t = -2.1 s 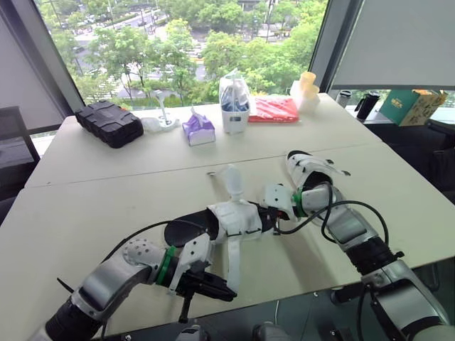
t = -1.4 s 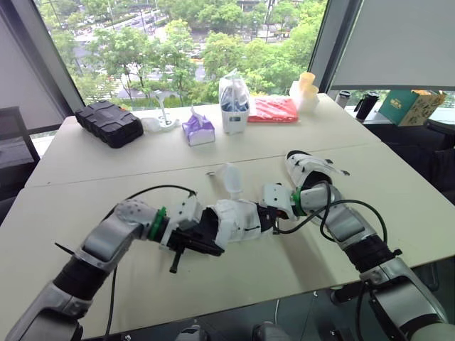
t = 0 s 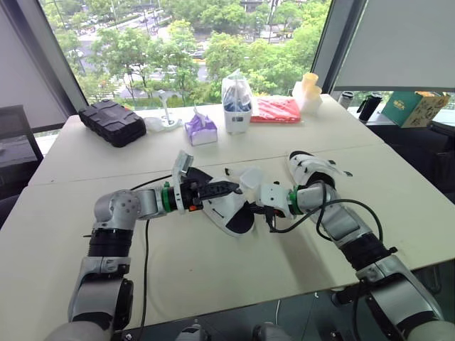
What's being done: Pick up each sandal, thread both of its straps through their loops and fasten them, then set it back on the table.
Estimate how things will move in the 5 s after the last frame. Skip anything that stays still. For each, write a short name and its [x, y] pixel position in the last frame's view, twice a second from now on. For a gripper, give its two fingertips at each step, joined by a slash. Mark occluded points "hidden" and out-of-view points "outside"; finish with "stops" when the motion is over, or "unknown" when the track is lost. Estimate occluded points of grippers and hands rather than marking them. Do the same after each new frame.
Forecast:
white and black strapped sandal: [215, 200] [215, 199] [215, 198] [214, 198] [210, 206] [207, 220] [207, 228] stops
left gripper: [239, 185]/[241, 193] [235, 155]/[231, 162] [214, 163]/[211, 167] [210, 184]/[207, 187] [217, 199]/[214, 203] [218, 215]/[216, 219] [212, 219]/[210, 222] [204, 198]/[199, 197] [213, 196]/[204, 184] [222, 204]/[210, 190] [221, 197]/[216, 191]
right gripper: [235, 205]/[236, 212] [234, 205]/[236, 212] [234, 207]/[236, 214] [231, 204]/[232, 211] [229, 206]/[229, 213] [231, 215]/[231, 222] [232, 222]/[232, 228] stops

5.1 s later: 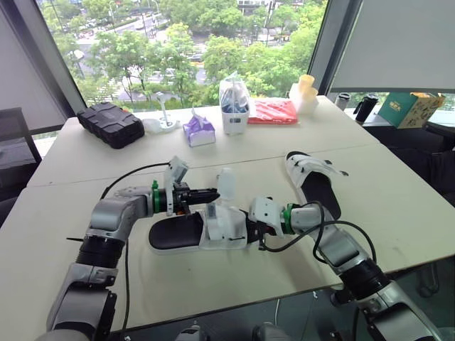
left gripper: [220, 195]/[217, 191] [225, 177]/[221, 173] [220, 178]/[216, 173] [218, 190]/[209, 181] [216, 203]/[202, 188] [211, 204]/[196, 188] [215, 174]/[207, 170] [234, 189]/[226, 189] [252, 178]/[240, 180] [250, 152]/[245, 156] [247, 161]/[243, 164]

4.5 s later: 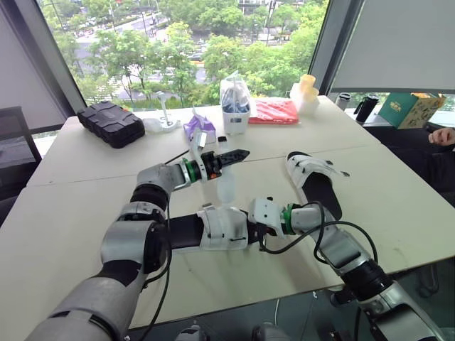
left gripper: [250, 152]/[245, 156] [247, 161]/[243, 164] [244, 169]/[241, 172] [252, 213]/[248, 216] [252, 230]/[238, 255] [218, 254]/[211, 241] [213, 277]/[208, 237] [254, 284]/[239, 256] [257, 254]/[248, 242] [248, 224]/[243, 223] [242, 209]/[238, 212]

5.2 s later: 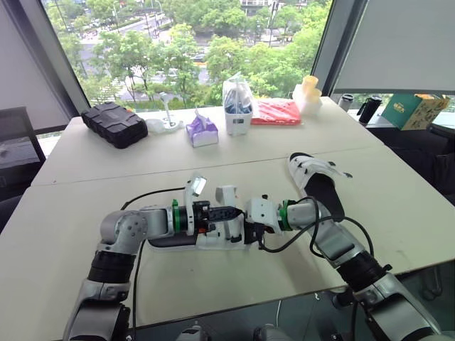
left gripper: [242, 211]/[239, 214] [241, 205]/[237, 209] [243, 206]/[240, 210] [243, 209]/[240, 212] [244, 212]/[241, 214] [244, 220]/[238, 218] [240, 241]/[231, 227] [232, 273]/[225, 236] [227, 289]/[220, 253] [240, 275]/[231, 247] [240, 278]/[234, 266]

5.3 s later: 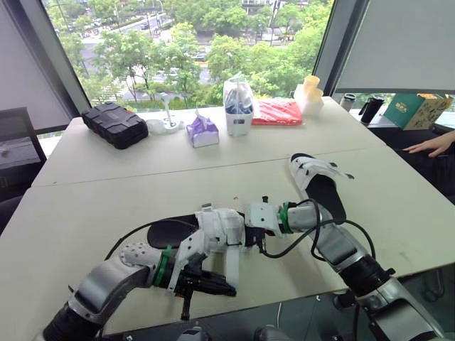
left gripper: [237, 293]/[235, 290] [230, 275]/[229, 270] [231, 238]/[228, 234] [239, 216]/[234, 213] [237, 218]/[231, 202] [233, 225]/[222, 235] [240, 243]/[224, 272] [246, 263]/[226, 287] [246, 261]/[227, 278] [250, 256]/[241, 264] [248, 245]/[244, 249]

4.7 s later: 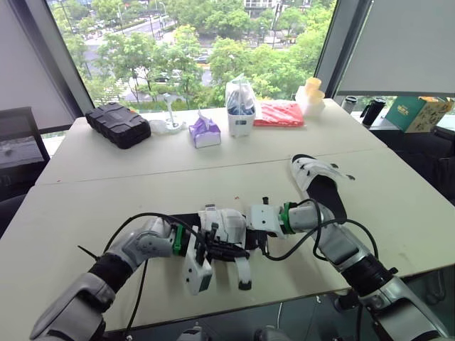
left gripper: [250, 254]/[246, 258] [246, 239]/[243, 243] [243, 224]/[240, 228] [240, 209]/[237, 212] [244, 205]/[233, 195] [245, 202]/[230, 182] [237, 201]/[228, 182] [236, 202]/[234, 197] [236, 199]/[234, 194] stops

